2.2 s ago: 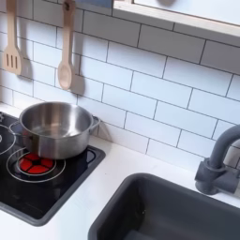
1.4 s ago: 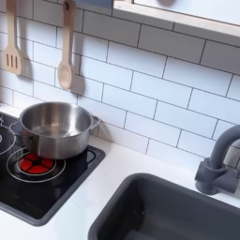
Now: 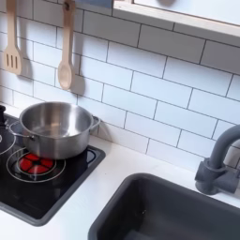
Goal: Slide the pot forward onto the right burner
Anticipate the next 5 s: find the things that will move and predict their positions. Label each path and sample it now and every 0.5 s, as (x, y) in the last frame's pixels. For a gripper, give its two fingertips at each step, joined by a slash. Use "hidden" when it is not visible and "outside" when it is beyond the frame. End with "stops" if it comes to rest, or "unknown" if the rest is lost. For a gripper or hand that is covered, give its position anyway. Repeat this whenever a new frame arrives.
gripper: outside outside outside/(20, 146) outside/(32, 144) (16, 132)/(32, 134) (23, 122)/(23, 122) (23, 125)/(23, 125) (22, 128)/(22, 128) (29, 133)/(29, 133) (20, 126)/(34, 128) (9, 123)/(43, 128)

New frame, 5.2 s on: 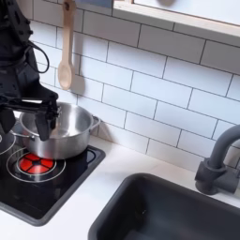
steel pot: (56, 130) (56, 130) (56, 130) (56, 130) (56, 130) (56, 130) (56, 130) (55, 131) (55, 135) (54, 138) (54, 141)
gripper: (10, 123)/(43, 128) (10, 123)/(43, 129) (19, 126)/(39, 128) (43, 119)/(43, 119) (45, 115)/(45, 115) (48, 120)/(48, 120) (48, 125)/(48, 125) (52, 130)/(52, 130) (51, 138)/(51, 138) (48, 140)/(48, 140) (44, 142)/(44, 142)

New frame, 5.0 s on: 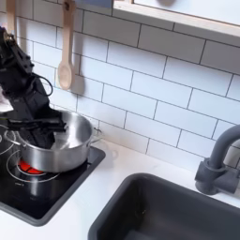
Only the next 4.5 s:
steel pot: (54, 141) (52, 145) (49, 148) (47, 151) stops
gripper: (44, 142)/(44, 142) (38, 146)/(38, 146) (34, 149)/(34, 149) (31, 147)/(35, 147) (21, 118)/(44, 118) (15, 114)/(42, 114) (15, 112)/(41, 112) (13, 111)/(39, 111) outside/(13, 122) outside

